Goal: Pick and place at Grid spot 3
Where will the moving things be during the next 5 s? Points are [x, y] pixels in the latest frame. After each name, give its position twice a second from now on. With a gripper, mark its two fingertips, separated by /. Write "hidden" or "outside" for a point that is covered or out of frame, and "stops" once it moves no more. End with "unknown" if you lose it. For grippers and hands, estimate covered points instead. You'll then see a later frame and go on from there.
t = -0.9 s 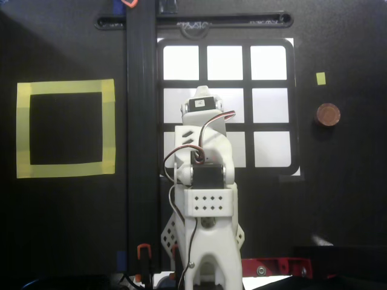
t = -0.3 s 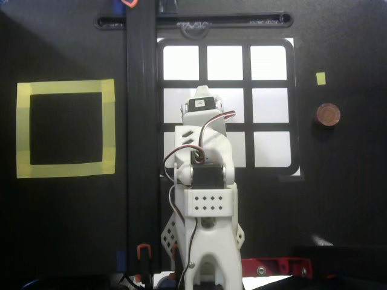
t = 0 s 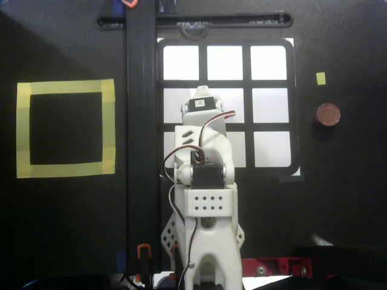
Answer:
white robot gripper: [202, 87]/[203, 92] [201, 87]/[202, 92] [210, 57]/[213, 62] [211, 34]/[216, 37] [264, 43]/[269, 47] [306, 82]/[312, 87] [313, 98]/[338, 112] [303, 101]/[337, 119] [303, 105]/[335, 122] [312, 109]/[335, 122] [312, 101]/[331, 112]

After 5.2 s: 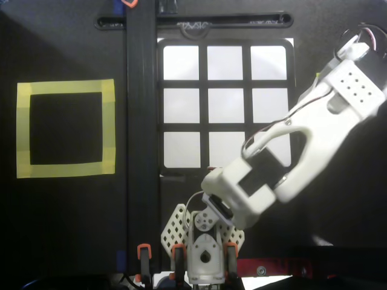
white robot gripper: [310, 94]/[329, 105] [270, 57]/[290, 66] [209, 39]/[230, 42] [234, 41]/[255, 46] [256, 45]/[276, 52] [259, 55]/[278, 64] [254, 49]/[279, 66] [236, 41]/[260, 54] [220, 36]/[234, 43] [213, 38]/[218, 42] [206, 60]/[209, 66]

